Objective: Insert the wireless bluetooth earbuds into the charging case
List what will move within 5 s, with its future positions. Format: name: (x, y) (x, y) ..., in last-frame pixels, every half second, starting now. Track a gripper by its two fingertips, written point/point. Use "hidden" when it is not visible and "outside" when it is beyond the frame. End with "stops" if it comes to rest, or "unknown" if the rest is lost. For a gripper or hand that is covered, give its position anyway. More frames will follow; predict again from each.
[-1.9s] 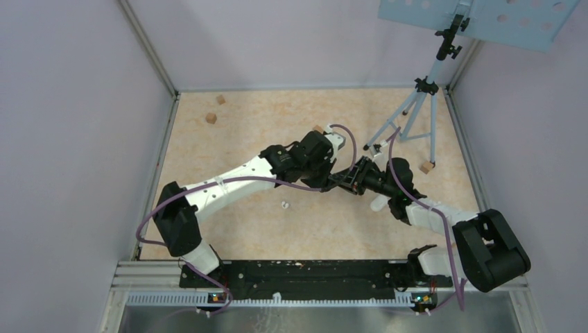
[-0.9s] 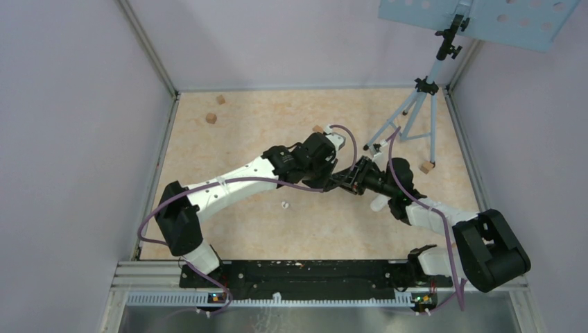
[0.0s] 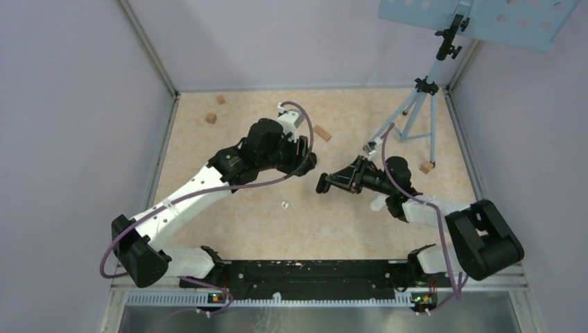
black charging case: (322, 183) (322, 194) (325, 200) stops
robot's left gripper: (302, 161)/(314, 165) (294, 168)/(305, 170) (297, 170)/(307, 172) (298, 172)/(308, 175) (286, 174)/(298, 175) (285, 178)/(298, 180) (279, 181)/(294, 182) (277, 181)/(293, 181) (281, 184)/(297, 184) (283, 186)/(299, 186) (288, 186)/(303, 184)
robot's right gripper: (326, 178)/(327, 180) (322, 188)/(323, 190) (327, 195)/(330, 197) (329, 192)/(338, 198) (370, 184)/(387, 192) (375, 202)/(393, 211) (369, 202)/(386, 209) (371, 200)/(386, 205) (365, 200)/(382, 204) (368, 200)/(381, 202) (364, 203)/(379, 205)

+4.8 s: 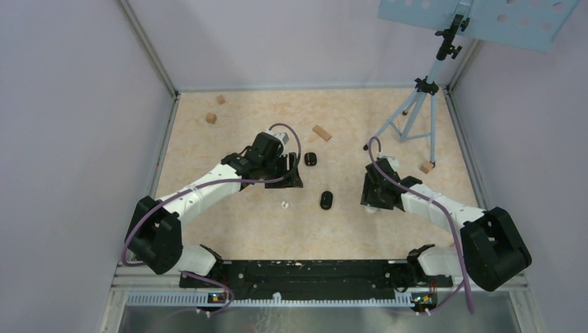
white charging case: (372, 204) (361, 198) (350, 192) (336, 193) (323, 195) (318, 193) (309, 172) (313, 172) stops
robot's left gripper: (286, 186)/(302, 185) (289, 188)/(304, 186) (298, 187)/(312, 185) (313, 192)/(323, 187) (321, 193)/(325, 191) (313, 186)/(315, 185) (306, 167)/(307, 166) stops
robot's right gripper: (364, 201)/(378, 204) (368, 206)/(379, 208) (351, 201)/(361, 200) (324, 199)/(332, 195) (319, 200)/(326, 196) (317, 198)/(332, 192) (321, 179)/(329, 180) (316, 171)/(319, 172) stops

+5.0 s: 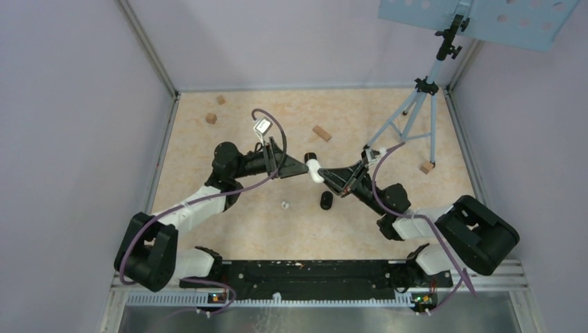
white charging case: (315, 171) (317, 168) (318, 169) (318, 171) (316, 172) (314, 172) (310, 174) (307, 175) (308, 181) stops
robot's left gripper: (308, 169)/(308, 167) (311, 176)/(318, 174) (310, 172)/(315, 169) (312, 171)/(316, 169) (315, 171)/(316, 169) (311, 169)/(312, 168) (306, 172)/(307, 171) (303, 174)/(304, 173) (305, 179)/(307, 178) stops
robot's right gripper: (318, 170)/(317, 171) (320, 168)/(320, 169) (321, 169)/(321, 169) (320, 170)/(320, 171) (319, 172)/(319, 173) (317, 171)/(317, 172) (319, 168)/(313, 176) (317, 168)/(321, 174) (313, 175)/(322, 173) (308, 183)/(313, 181) (309, 184)/(310, 184)

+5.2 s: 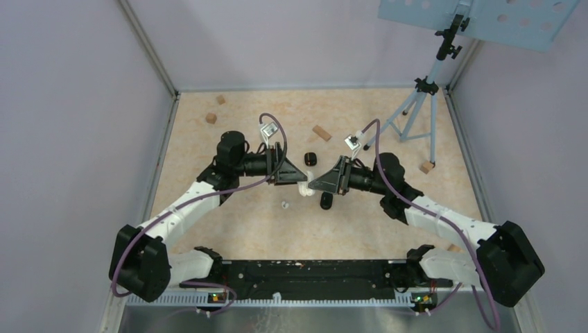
white charging case: (306, 184) (306, 183) (305, 180) (303, 179) (301, 177) stops
robot's left gripper: (303, 180)/(307, 177) (287, 171)/(296, 171) (288, 183)/(294, 178) (293, 177)/(293, 173) (296, 176)/(296, 174) (298, 175)/(297, 174) (298, 176)/(298, 175) (296, 175)/(296, 173) (295, 173)/(296, 172) (295, 177)/(297, 174) (292, 161)/(299, 161)
robot's right gripper: (309, 184)/(311, 184) (310, 183)/(312, 183) (307, 178)/(307, 178) (305, 177)/(305, 178) (305, 177)/(304, 178) (304, 178)/(304, 179) (304, 178)/(303, 179) (303, 178)/(303, 181) (301, 178)/(301, 179) stops

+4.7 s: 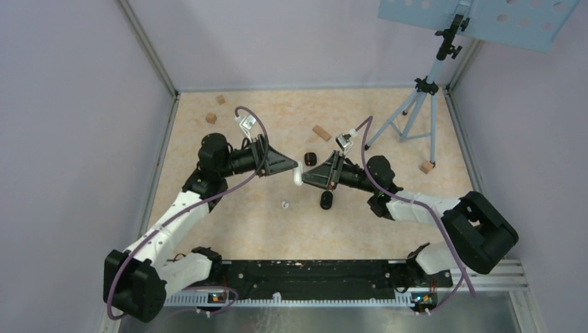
white charging case: (298, 174) (297, 177) (297, 177) (297, 177) (297, 177) (295, 181) (275, 217) (260, 245) (260, 245) (260, 245) hidden
white earbud: (285, 204) (285, 204) (285, 204) (285, 204) (285, 204) (285, 204) (290, 198) (295, 190) stops
robot's left gripper: (293, 165)/(297, 163) (295, 171)/(304, 171) (285, 170)/(295, 171) (279, 172)/(291, 173) (275, 174)/(282, 172) (281, 176)/(282, 174) (284, 172)/(287, 172) (256, 191)/(271, 185) (234, 210)/(256, 199) (212, 186)/(229, 167) (214, 185)/(230, 166)
robot's right gripper: (299, 177)/(299, 178) (297, 179)/(298, 180) (297, 178)/(298, 179) (298, 179)/(299, 180) (301, 180)/(301, 181) (300, 181)/(300, 182) (296, 180)/(296, 180) (304, 186)/(307, 186) (281, 218)/(291, 207) (270, 254)/(277, 233) (262, 250)/(268, 231)

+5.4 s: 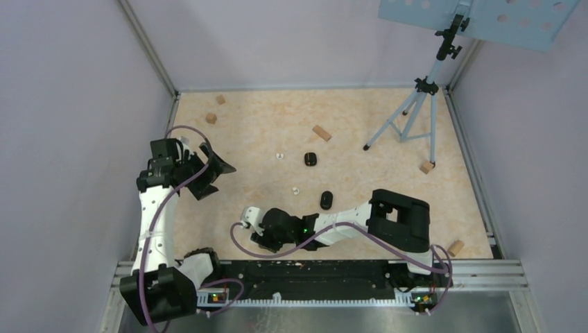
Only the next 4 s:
robot's left gripper: (218, 187)/(234, 169) (242, 196)/(252, 180) (269, 198)/(279, 187) (273, 196)/(284, 183) (276, 195)/(287, 181) (284, 196)/(294, 184) (288, 195)/(295, 187) (291, 195)/(295, 192) (301, 196)/(303, 196)
robot's right gripper: (261, 244)/(264, 235) (287, 202)/(292, 199) (288, 197)/(289, 198) (290, 195)/(291, 196) (294, 194)/(298, 193) (291, 199)/(296, 197) (292, 200)/(297, 198) (290, 202)/(300, 198) (303, 186)/(309, 185)

